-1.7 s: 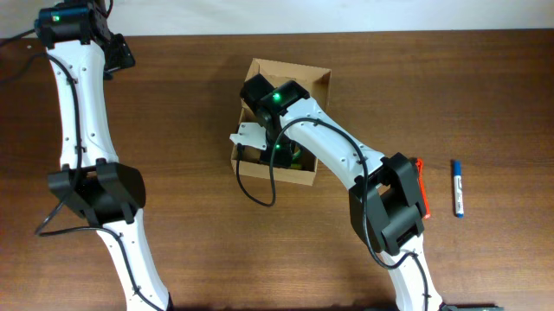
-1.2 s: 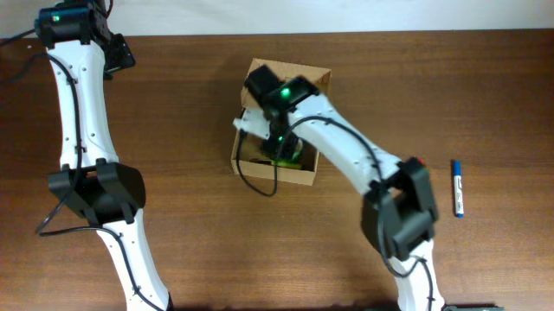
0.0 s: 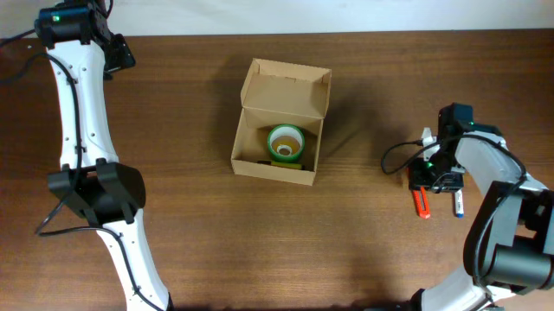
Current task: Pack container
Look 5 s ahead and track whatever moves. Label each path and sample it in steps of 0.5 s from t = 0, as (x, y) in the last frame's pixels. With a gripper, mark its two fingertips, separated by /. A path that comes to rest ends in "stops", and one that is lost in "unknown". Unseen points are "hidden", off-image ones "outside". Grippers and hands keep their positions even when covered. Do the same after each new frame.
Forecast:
orange utility knife: (419, 188) (421, 155) (422, 122) (302, 96) (283, 151) (283, 161) (279, 163) stops
blue and white marker: (458, 188) (458, 188) (458, 188) (458, 188) (458, 188) (458, 188) (458, 188) (458, 188) (458, 188) (457, 188) (444, 145)
robot's right gripper: (411, 188)/(432, 189) (403, 191)/(422, 190) (414, 151)/(416, 151) (287, 93)/(288, 91) (284, 158)/(285, 156) (284, 165)/(286, 155) (289, 156)/(289, 156) (328, 103)/(328, 103) (470, 170)/(471, 170) (444, 187)/(465, 191) (455, 193)/(456, 193)

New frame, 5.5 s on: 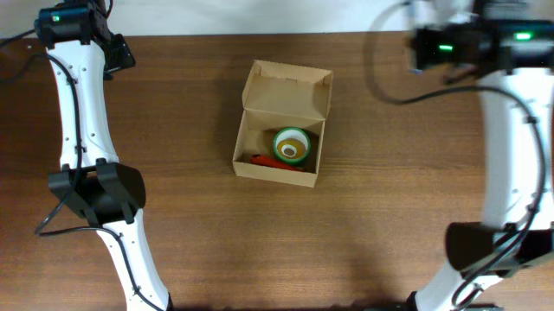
cardboard box with hinged lid: (283, 124) (284, 125) (285, 126) (286, 128) (286, 128) (286, 128) (286, 128) (286, 128) (293, 128) (299, 129) (294, 128)
green tape roll: (292, 145) (292, 147) (292, 149) (293, 150) (293, 150) (293, 150) (293, 150) (293, 150) (299, 150) stops
blue and white marker: (415, 40) (368, 83) (321, 126) (274, 168) (274, 169) (274, 169) (274, 169) (274, 169) (279, 168) stops
robot's left gripper: (73, 79)/(118, 64) (73, 79)/(118, 64) (73, 79)/(118, 64) (73, 79)/(118, 64) (73, 79)/(118, 64) (89, 78)/(132, 62) (199, 98)/(199, 98) (193, 135)/(193, 135) (233, 155)/(233, 155) (242, 144)/(242, 144) (236, 144)/(236, 144)
robot's right gripper: (408, 42)/(408, 42) (284, 139)/(284, 138) (280, 166)/(281, 166) (278, 174)/(281, 161) (294, 143)/(294, 143) (473, 87)/(473, 87) (436, 114)/(436, 114) (412, 130)/(412, 130) (381, 130)/(381, 130) (371, 123)/(371, 123) (325, 118)/(325, 118)

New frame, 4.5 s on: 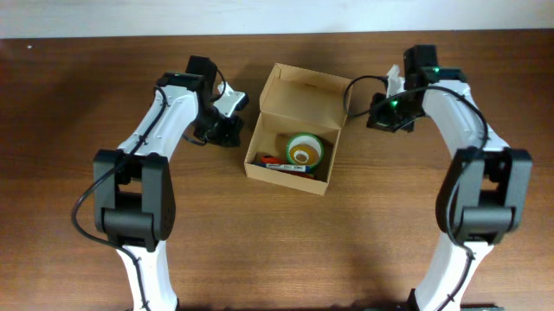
cardboard box with hinged lid: (299, 129) (293, 128) (288, 127) (289, 124) (288, 123) (284, 133) (281, 144) (281, 148) (281, 152) stops
green tape roll: (305, 150) (301, 149) (298, 148) (299, 148) (299, 148) (295, 147) (293, 147) hidden hidden hidden hidden
robot's left gripper: (240, 144)/(240, 144) (235, 142)/(235, 142) (246, 122)/(246, 122) (252, 99)/(252, 99) (260, 73)/(260, 73) (254, 100)/(254, 100) (266, 117)/(266, 117) (255, 150)/(255, 150) (250, 172)/(250, 172) (252, 177)/(252, 177) (206, 82)/(208, 82)
robot's right gripper: (368, 124)/(368, 124) (325, 118)/(325, 118) (328, 109)/(328, 109) (329, 108)/(329, 108) (324, 88)/(324, 88) (321, 90)/(321, 90) (339, 82)/(339, 82) (342, 133)/(342, 133) (334, 160)/(334, 160) (327, 165)/(327, 165) (367, 66)/(367, 66)

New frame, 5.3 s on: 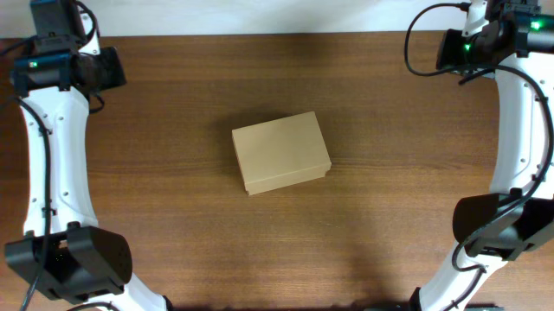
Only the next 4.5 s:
robot's left gripper: (93, 76)/(115, 71) (72, 82)/(120, 69) (72, 82)/(120, 69) (71, 82)/(120, 69) (71, 82)/(120, 69) (69, 76)/(118, 63) (89, 123)/(146, 114) (129, 176)/(179, 175) (146, 193)/(192, 193) (146, 193)/(192, 193)
robot's right gripper: (440, 60)/(445, 61) (420, 57)/(464, 66) (377, 61)/(429, 55) (406, 184)/(453, 187) (401, 189)/(446, 193) stops

